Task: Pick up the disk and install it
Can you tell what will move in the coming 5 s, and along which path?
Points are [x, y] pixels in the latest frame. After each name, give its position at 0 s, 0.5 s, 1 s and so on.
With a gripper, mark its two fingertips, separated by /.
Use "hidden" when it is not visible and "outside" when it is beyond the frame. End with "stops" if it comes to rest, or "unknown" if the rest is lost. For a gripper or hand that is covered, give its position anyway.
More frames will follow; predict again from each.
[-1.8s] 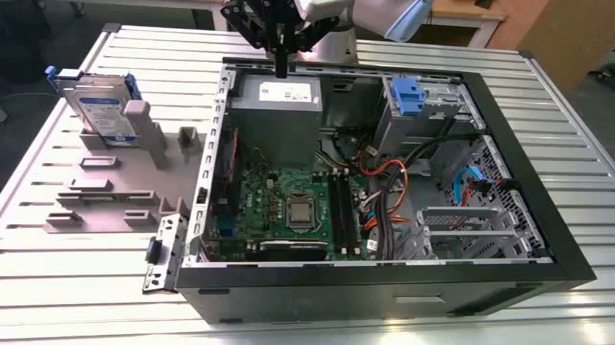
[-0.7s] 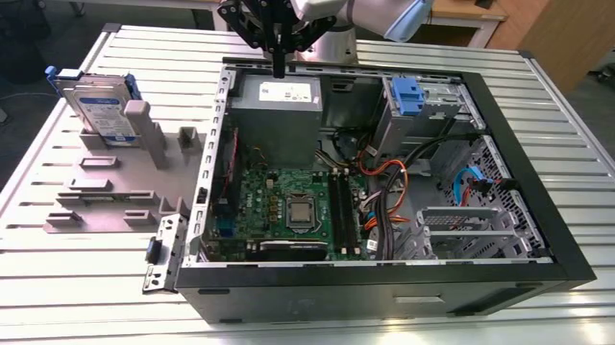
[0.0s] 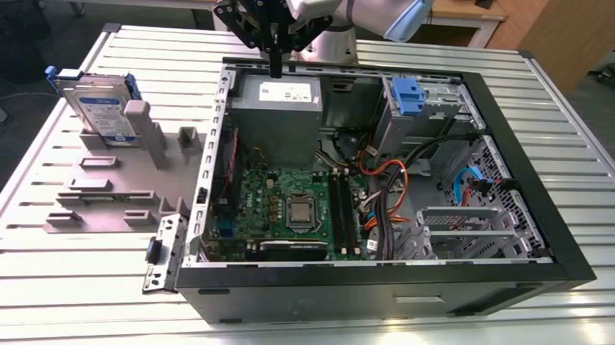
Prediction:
gripper: [277, 75]/[277, 75] [277, 75]/[276, 75] [275, 75]/[275, 75] [274, 75]/[273, 75] [273, 75]/[273, 75] [272, 75]/[271, 75] [270, 75]/[269, 75] [269, 75]/[269, 75] [265, 75]/[265, 75] stops

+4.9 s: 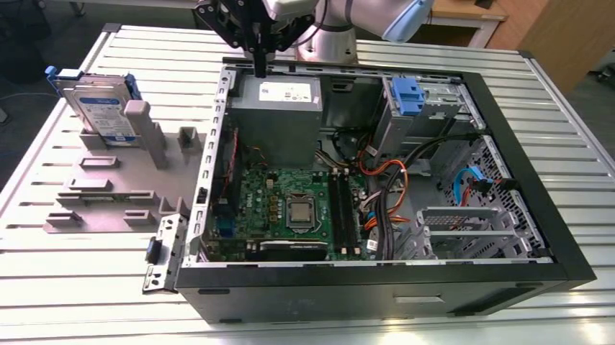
gripper: [263, 75]/[262, 75] [260, 75]/[260, 75] [257, 75]/[257, 75] [255, 75]/[254, 75] [251, 75]/[251, 75] [248, 75]/[248, 75] [247, 74]/[246, 74] [246, 74]/[246, 74] stops

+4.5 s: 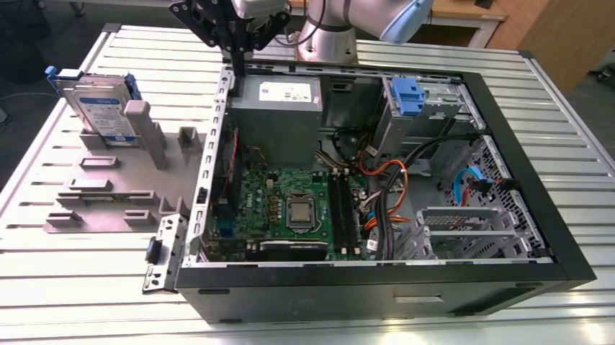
gripper: [243, 74]/[242, 74] [241, 74]/[241, 74] [241, 74]/[240, 74] [239, 74]/[239, 74] [237, 74]/[237, 74] [237, 74]/[236, 74] [236, 74]/[235, 74] [235, 74]/[235, 74] [234, 74]/[234, 74] [231, 74]/[230, 74] [229, 74]/[228, 74]

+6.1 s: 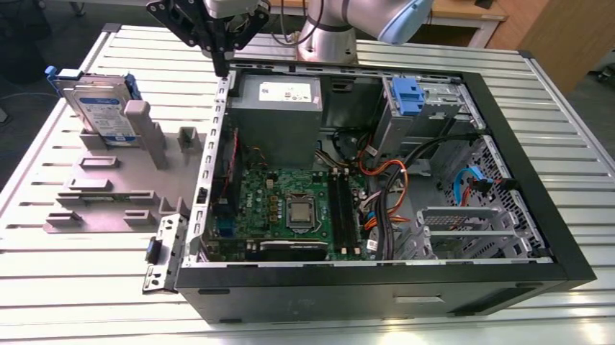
gripper: [225, 74]/[224, 74] [223, 74]/[223, 74] [222, 74]/[222, 74] [221, 74]/[221, 74] [220, 74]/[219, 74] [218, 74]/[218, 74] [217, 74]/[216, 74] [215, 74]/[215, 74] [214, 74]/[213, 74] stops

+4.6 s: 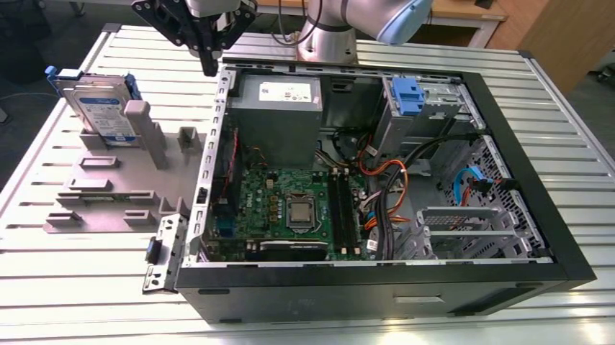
gripper: [214, 74]/[213, 74] [210, 74]/[210, 73] [210, 74]/[210, 73] [209, 73]/[208, 73] [201, 72]/[200, 72] [194, 71]/[194, 71] [189, 71]/[189, 71] [186, 71]/[186, 71] [184, 71]/[184, 70] [182, 70]/[181, 70] [179, 71]/[179, 70]

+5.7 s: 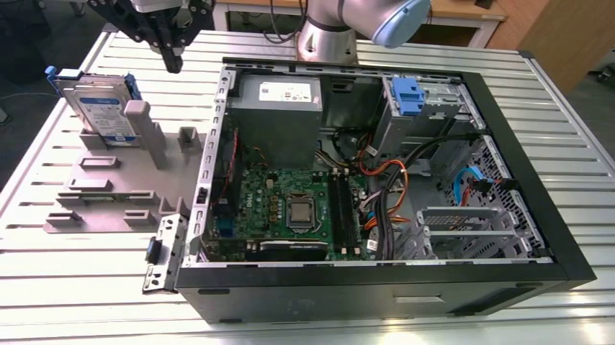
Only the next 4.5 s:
gripper: [178, 71]/[178, 70] [174, 70]/[174, 70] [168, 70]/[168, 70] [163, 70]/[163, 70] [148, 68]/[148, 68] [139, 63]/[138, 63] [130, 60]/[129, 60] [116, 60]/[116, 60] [101, 61]/[101, 61] [87, 63]/[86, 63]

